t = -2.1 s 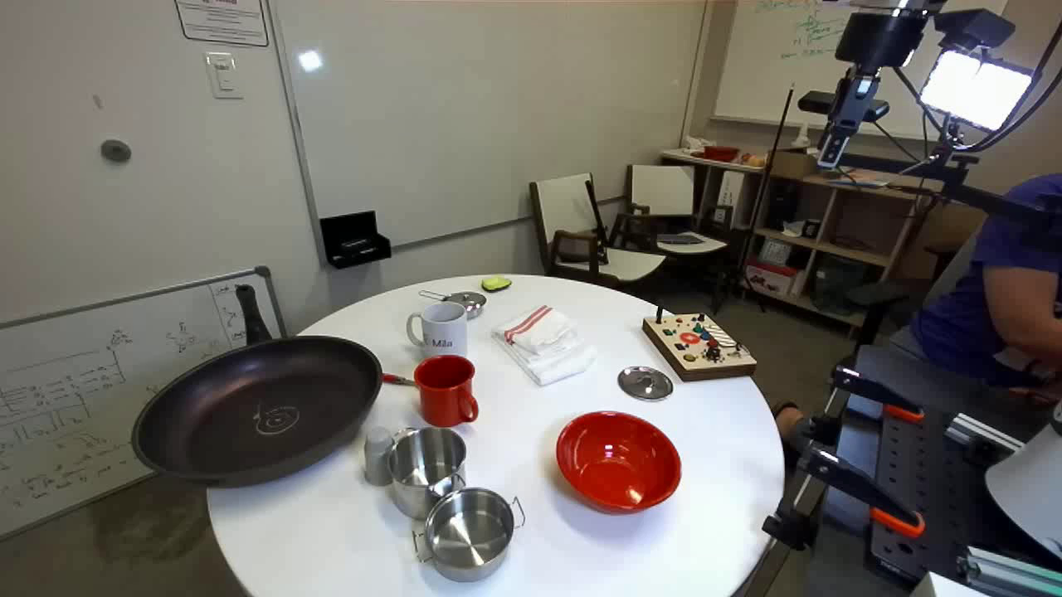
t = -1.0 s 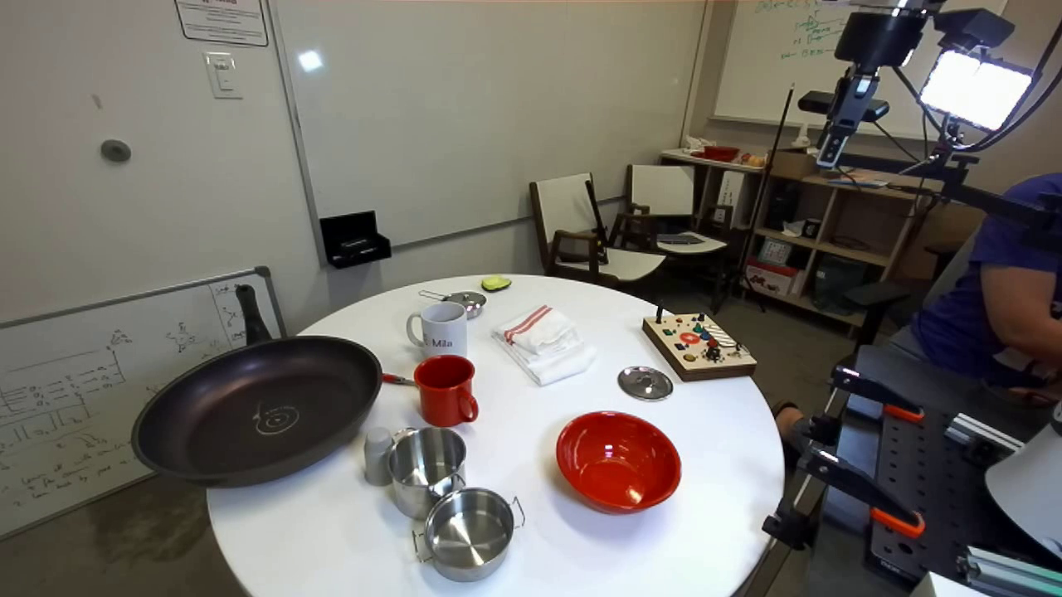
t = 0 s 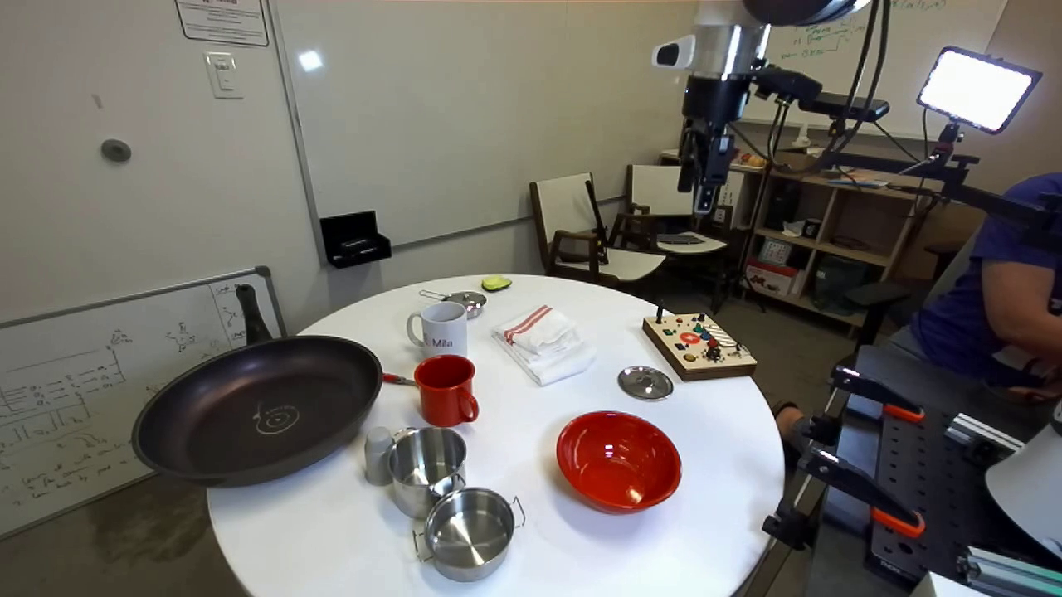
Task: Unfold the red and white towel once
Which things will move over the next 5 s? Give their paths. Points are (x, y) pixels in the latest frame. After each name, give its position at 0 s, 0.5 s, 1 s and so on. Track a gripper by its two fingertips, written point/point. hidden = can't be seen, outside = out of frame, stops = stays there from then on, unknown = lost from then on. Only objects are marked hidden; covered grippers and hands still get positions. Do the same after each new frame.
gripper: (682, 190)/(698, 210) (670, 211)/(687, 231) (635, 219)/(658, 247) (589, 256)/(617, 287) (527, 283)/(560, 314) (531, 251)/(556, 283) (537, 284)/(563, 313) (544, 302)/(566, 330) (536, 317)/(559, 343) (532, 326)/(557, 352) (532, 333)/(556, 358)

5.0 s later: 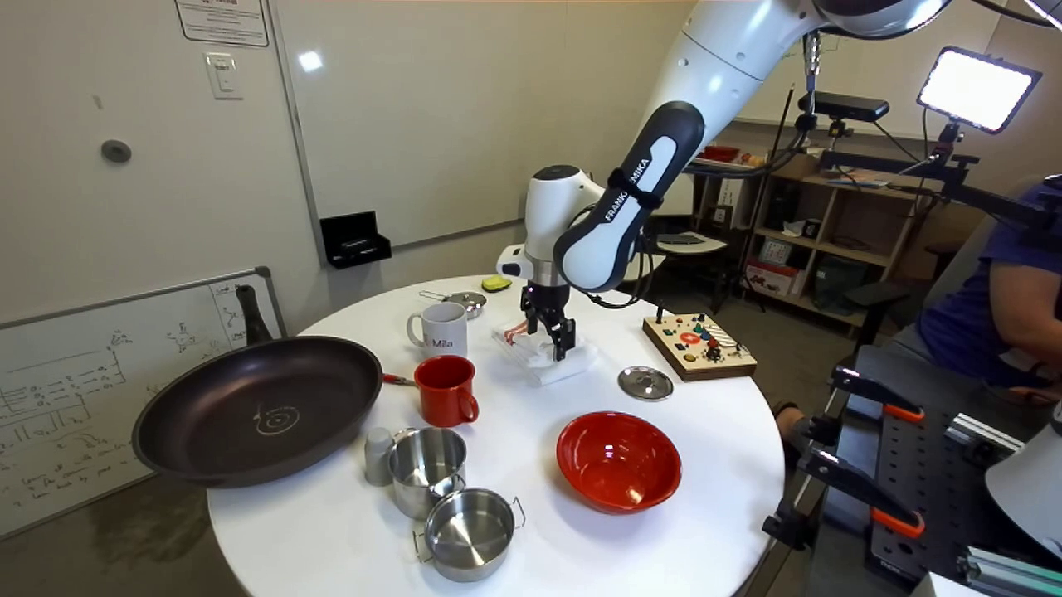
red and white towel: (544, 343) (544, 343) (544, 344) (545, 345) (546, 347) (547, 348) (551, 351) (558, 355) (563, 358) (563, 352) (562, 343)
gripper: (532, 333)/(556, 358) (535, 333)/(559, 358) (535, 332)/(559, 356) (536, 335)/(560, 358) (539, 339)/(550, 350) (542, 342)/(545, 344) (552, 345)/(555, 347) (555, 342)/(564, 347) (560, 344)/(563, 345) (558, 326)/(561, 328) (551, 294)/(554, 296)

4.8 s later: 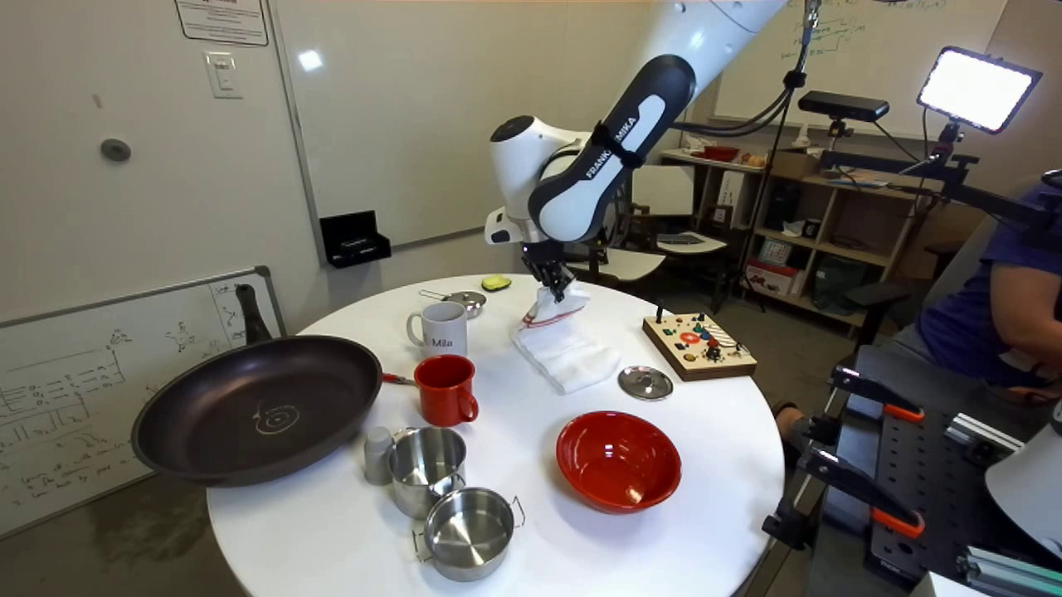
gripper: (555, 298)/(558, 300) (546, 299)/(550, 301) (535, 289)/(538, 291) (532, 293)/(534, 295) (529, 285)/(531, 288) (523, 284)/(526, 288) (517, 288)/(532, 307) (512, 277)/(533, 304) (503, 248)/(522, 278) (511, 226)/(530, 256) (540, 219)/(556, 248)

